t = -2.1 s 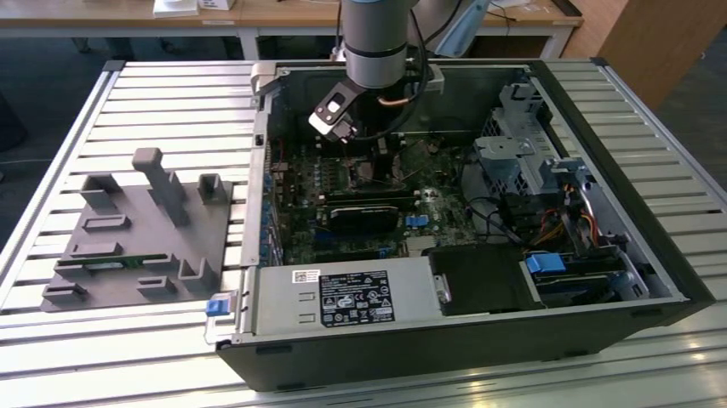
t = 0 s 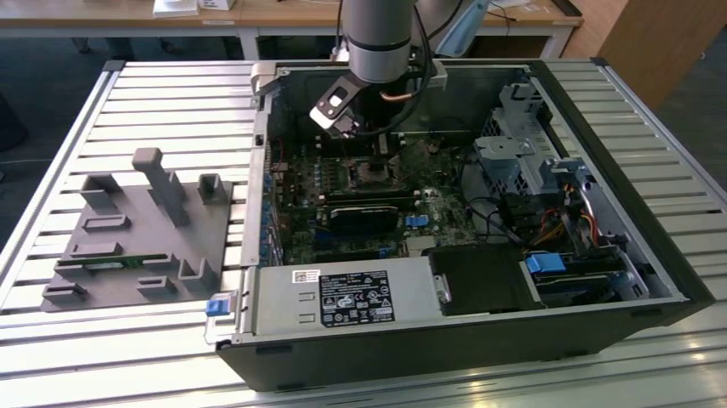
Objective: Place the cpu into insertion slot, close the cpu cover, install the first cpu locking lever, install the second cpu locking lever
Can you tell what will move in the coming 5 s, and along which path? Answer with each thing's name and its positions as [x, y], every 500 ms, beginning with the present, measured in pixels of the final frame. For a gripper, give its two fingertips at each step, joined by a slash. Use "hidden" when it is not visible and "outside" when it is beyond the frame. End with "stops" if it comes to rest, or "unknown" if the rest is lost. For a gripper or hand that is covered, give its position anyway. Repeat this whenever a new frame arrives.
gripper: [376, 174]/[376, 174] [376, 174]/[376, 173] [376, 173]/[376, 172] [376, 170]/[376, 170] [377, 165]/[377, 165] [377, 164]/[377, 163] [378, 166]/[377, 166] [379, 166]/[379, 165] [379, 159]/[379, 158] stops

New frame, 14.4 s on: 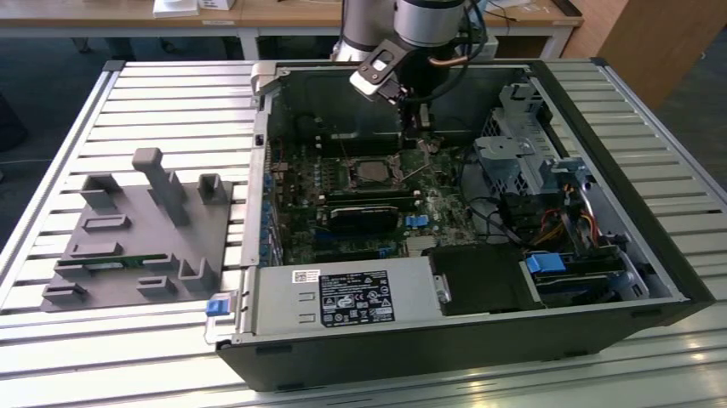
gripper: [407, 154]/[406, 153] [410, 153]/[410, 153] [415, 153]/[415, 153] [419, 153]/[419, 153] [421, 153]/[421, 152] [423, 153]/[423, 152] [425, 153]/[424, 152] stops

